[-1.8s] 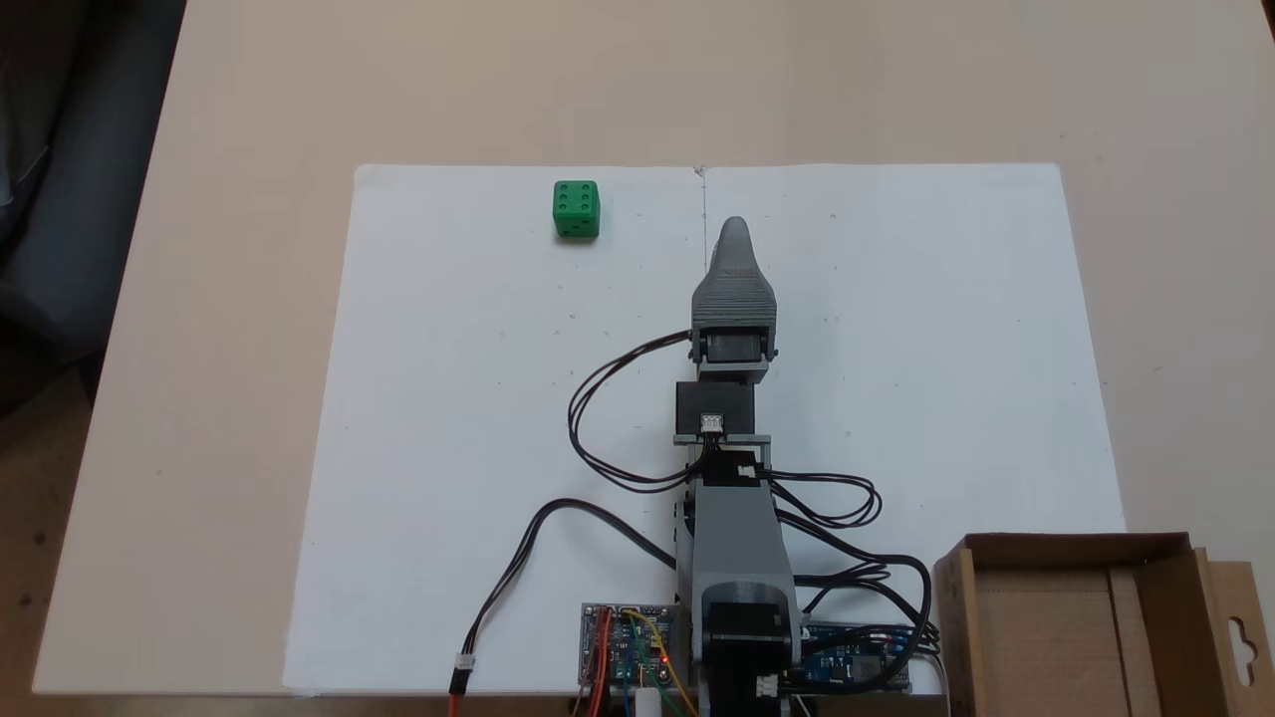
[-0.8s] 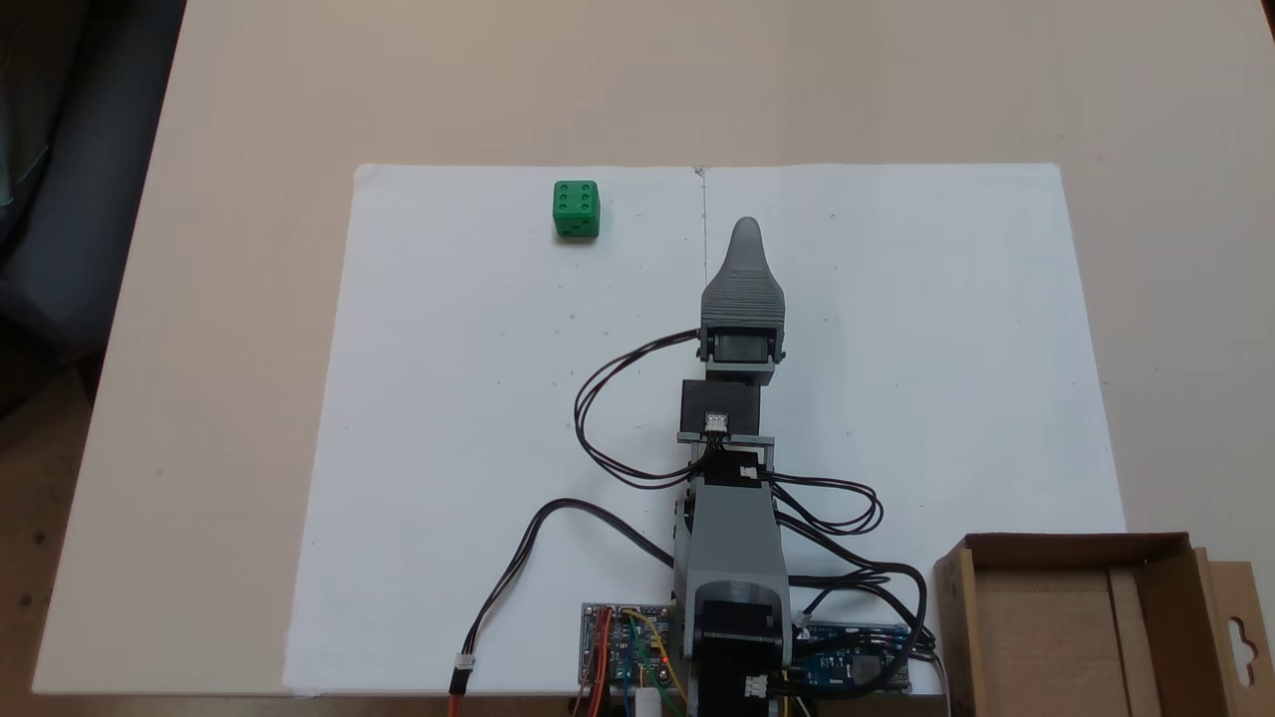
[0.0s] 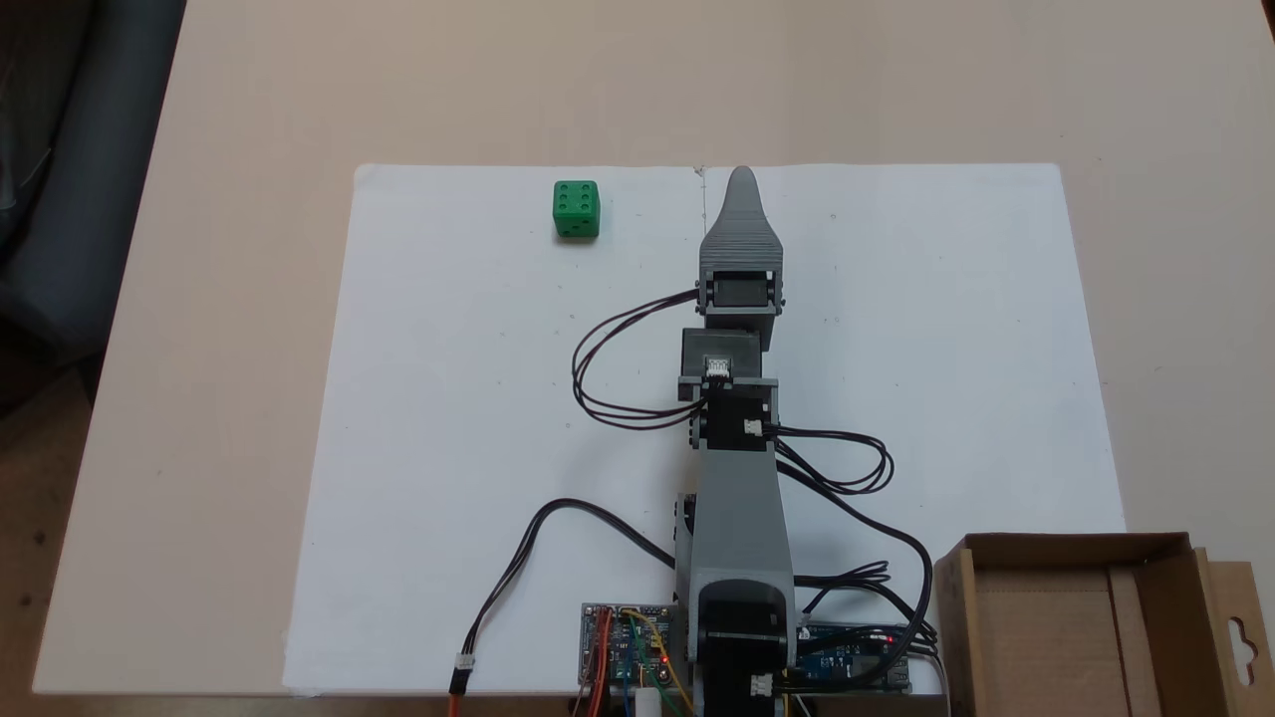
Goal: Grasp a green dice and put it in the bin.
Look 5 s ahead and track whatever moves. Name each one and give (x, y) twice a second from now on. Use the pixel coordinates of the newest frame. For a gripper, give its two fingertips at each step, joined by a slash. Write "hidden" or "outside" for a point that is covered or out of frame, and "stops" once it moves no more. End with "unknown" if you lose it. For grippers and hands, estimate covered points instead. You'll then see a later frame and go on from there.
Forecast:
gripper: (744, 145)/(737, 171) (735, 68)/(729, 132) (777, 60)/(766, 145) (784, 88)/(771, 179) (701, 70)/(703, 159) (577, 58)/(581, 141) (533, 62)/(523, 139) (539, 63)/(528, 138) (544, 44)/(531, 118) (533, 63)/(522, 132) (557, 75)/(544, 139)

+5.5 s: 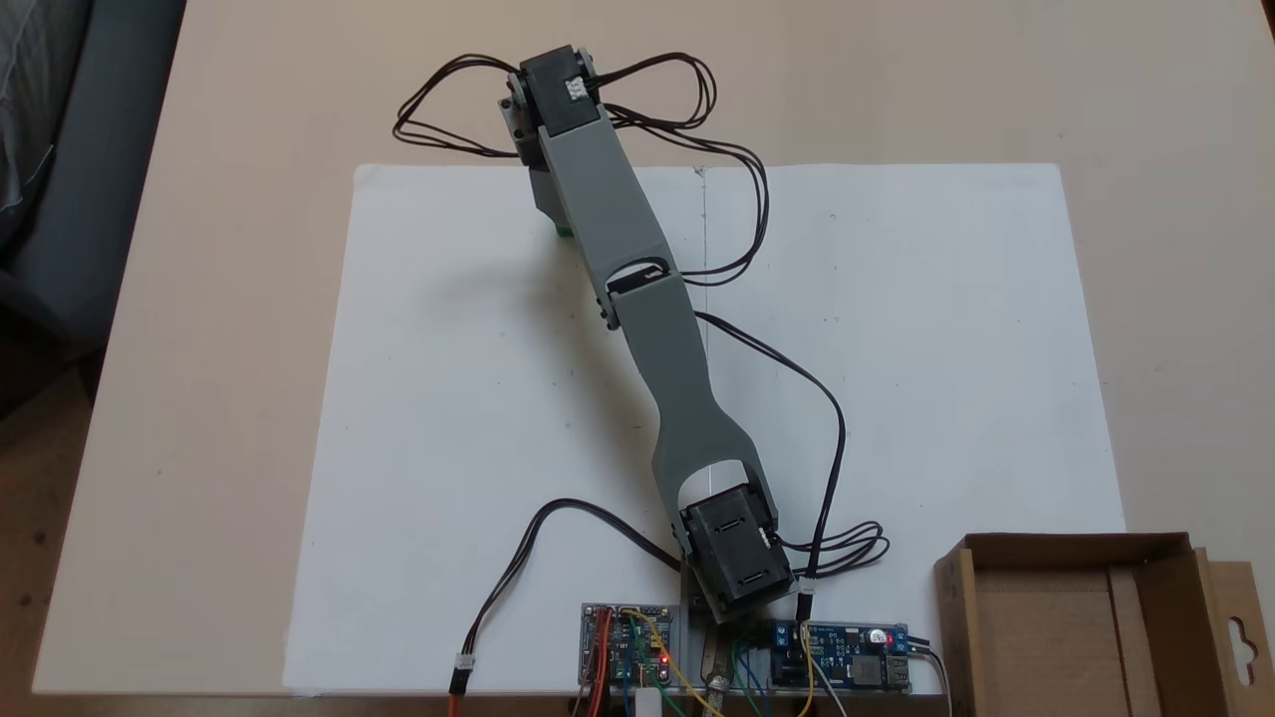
gripper: (555, 76)/(542, 141) (544, 83)/(532, 147) (549, 106)/(538, 167) (558, 117)/(546, 176) (554, 110)/(542, 168) (554, 110)/(542, 168) (553, 115)/(543, 169) (555, 139)/(547, 183) (553, 152)/(547, 182) (597, 114)/(589, 147) (697, 65)/(690, 104)

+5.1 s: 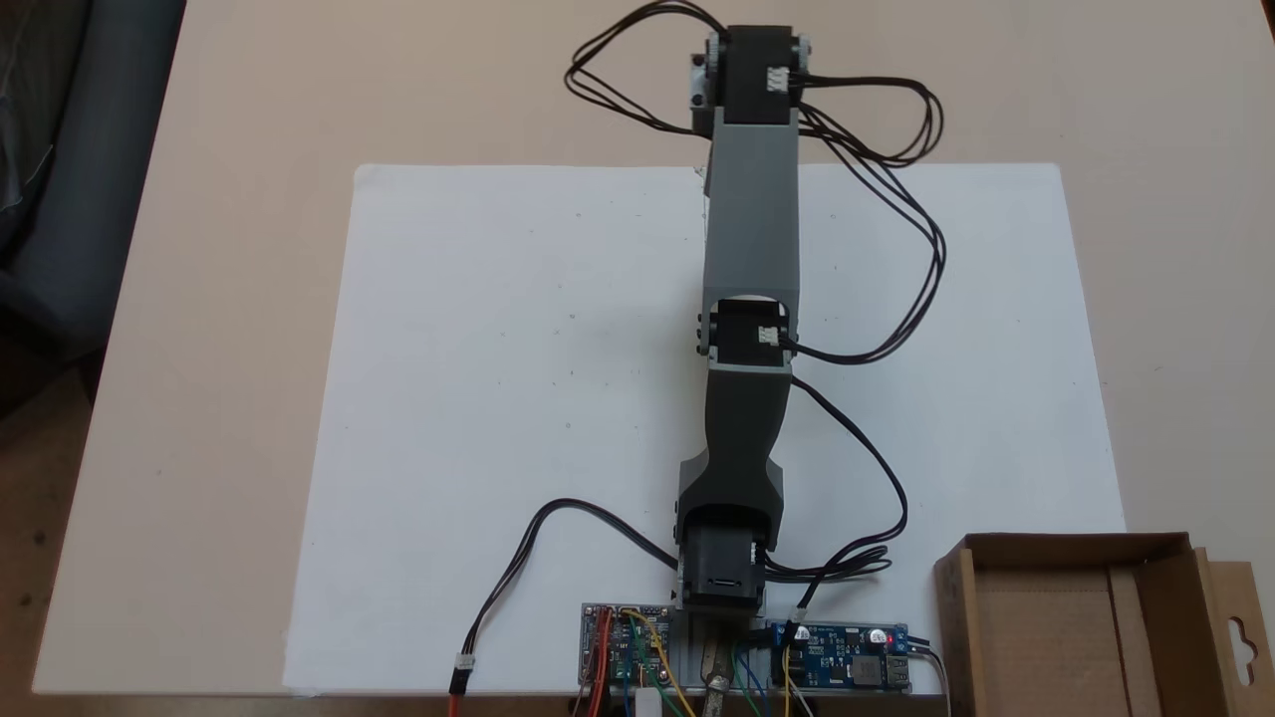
gripper: (747, 69)/(739, 108) (1017, 150)/(992, 187) (1173, 279)/(1133, 310) (1245, 449)/(1196, 470) (1244, 580)/(1194, 595) outside/(1196, 622) outside/(1206, 618) (1268, 474)/(1180, 516) (1105, 204)/(1052, 275) (854, 49)/(832, 132) (757, 49)/(750, 127)

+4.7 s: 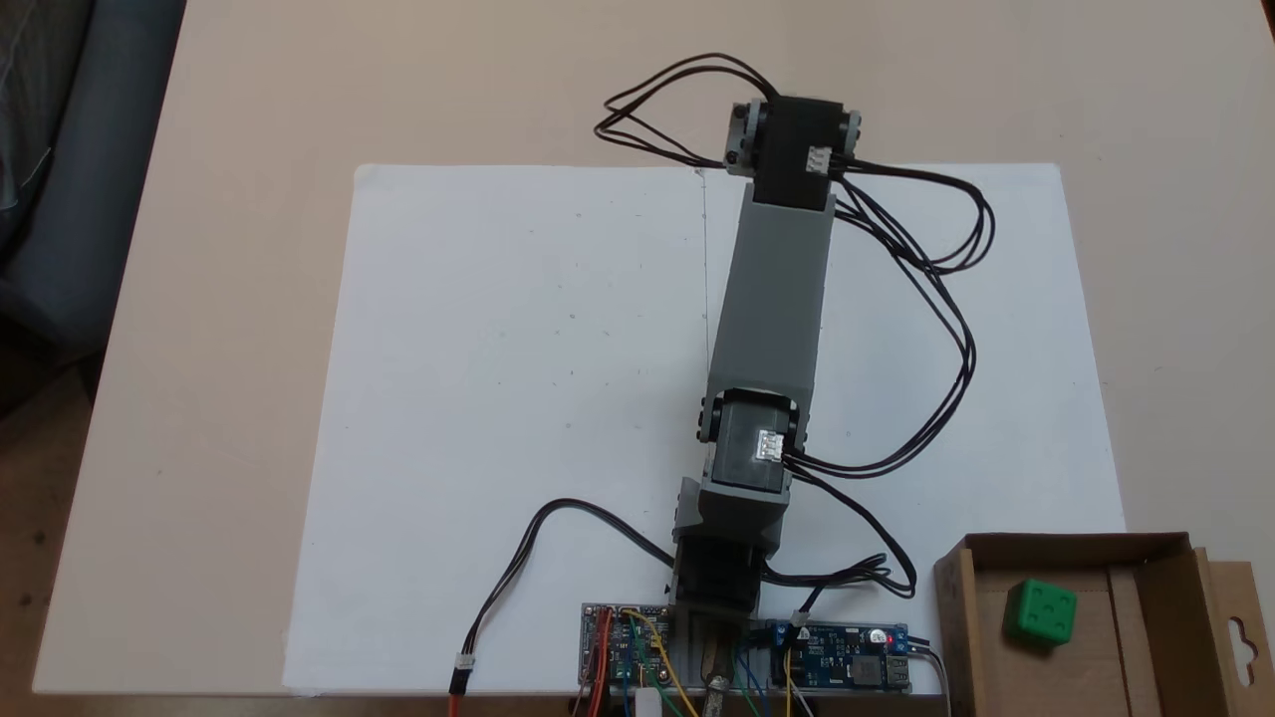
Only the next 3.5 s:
gripper: (793, 15)/(781, 100) (751, 83)/(745, 156) (740, 147)/(735, 214) (735, 196)/(730, 252) (740, 218)/(735, 251) (746, 236)/(741, 230) (748, 251)/(743, 233) (748, 251)/(743, 233)

